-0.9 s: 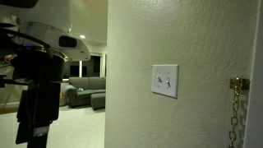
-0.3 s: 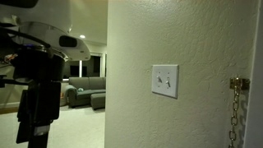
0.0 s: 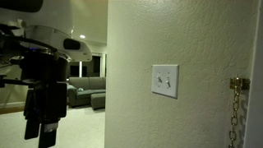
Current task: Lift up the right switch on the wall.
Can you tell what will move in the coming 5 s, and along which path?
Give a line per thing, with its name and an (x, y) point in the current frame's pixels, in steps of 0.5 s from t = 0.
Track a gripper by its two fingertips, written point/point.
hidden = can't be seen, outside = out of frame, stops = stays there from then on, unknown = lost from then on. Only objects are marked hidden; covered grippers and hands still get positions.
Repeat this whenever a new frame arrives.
gripper: (46, 146)/(32, 139) (88, 135)/(70, 127) (115, 118)/(98, 111) (116, 117)/(100, 110) (129, 114)/(112, 108) (144, 112)/(128, 106) (157, 102)/(141, 98) (157, 102)/(141, 97) (165, 95)/(148, 92) (170, 92)/(160, 90) (170, 89)/(166, 89)

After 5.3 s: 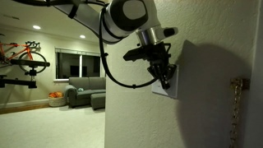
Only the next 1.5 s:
gripper: (168, 89)/(166, 89) (167, 88)/(166, 88) (168, 78)/(166, 78) (162, 85)/(158, 84)

